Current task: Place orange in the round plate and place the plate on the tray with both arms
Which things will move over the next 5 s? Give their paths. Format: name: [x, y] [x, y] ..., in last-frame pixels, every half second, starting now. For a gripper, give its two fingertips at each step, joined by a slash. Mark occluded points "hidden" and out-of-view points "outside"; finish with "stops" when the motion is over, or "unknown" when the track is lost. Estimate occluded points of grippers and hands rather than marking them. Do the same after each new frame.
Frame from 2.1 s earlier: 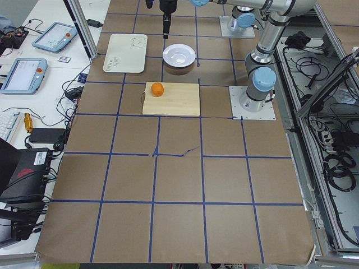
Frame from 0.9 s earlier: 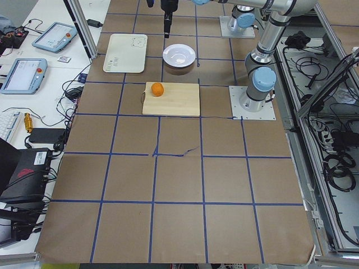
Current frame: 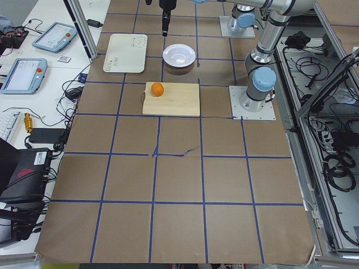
orange: [158, 89] [158, 89] [158, 89] [158, 89] [158, 89] [157, 88] [160, 81] [173, 59] [180, 51] [182, 53] [185, 55]
robot's left gripper: [165, 38]/[166, 27] [158, 48]/[159, 37] [158, 74]/[158, 63] [163, 88]/[160, 78] [161, 93]/[158, 83] [161, 96]/[158, 89] [159, 88]/[157, 80] [174, 60]/[173, 52] [183, 58]/[182, 51] [174, 54]/[173, 45] [166, 32]/[166, 22]

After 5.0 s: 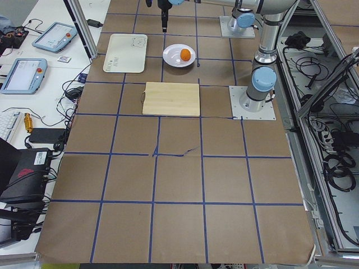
orange: [185, 55] [185, 55] [185, 55] [185, 55] [185, 55] [185, 55] [183, 55] [179, 54] [163, 49] [148, 46] [134, 47]
white round plate: [179, 55] [179, 55] [179, 55] [179, 55] [179, 55] [179, 55] [178, 55] [175, 55] [165, 49] [154, 45] [140, 47]
robot's left gripper: [166, 32]/[166, 22] [169, 24]/[170, 15] [163, 31]/[163, 21] stops
robot's right gripper: [161, 2]/outside [159, 13]/[162, 7] [161, 26]/[163, 21] [165, 38]/[167, 36] [171, 46]/[173, 44] [174, 51]/[175, 50] [175, 53]/[175, 52] [174, 53]/[174, 53] [167, 49]/[167, 49] [152, 42]/[152, 42] [136, 44]/[136, 44]

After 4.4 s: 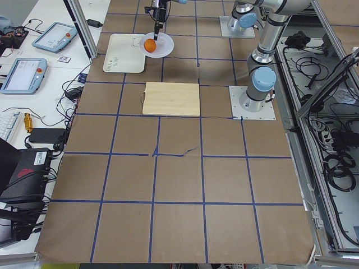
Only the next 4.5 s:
orange: [150, 45] [136, 47] [126, 49] [126, 52] stops
white round plate: [156, 45] [142, 47] [132, 49] [132, 52] stops
robot's right gripper: [154, 42]/[154, 42] [138, 44]/[138, 43] [131, 46]/[132, 46] [132, 49]/[133, 49] [130, 47]/[130, 46] [128, 33]/[131, 32] [142, 15]/[146, 11] outside outside outside

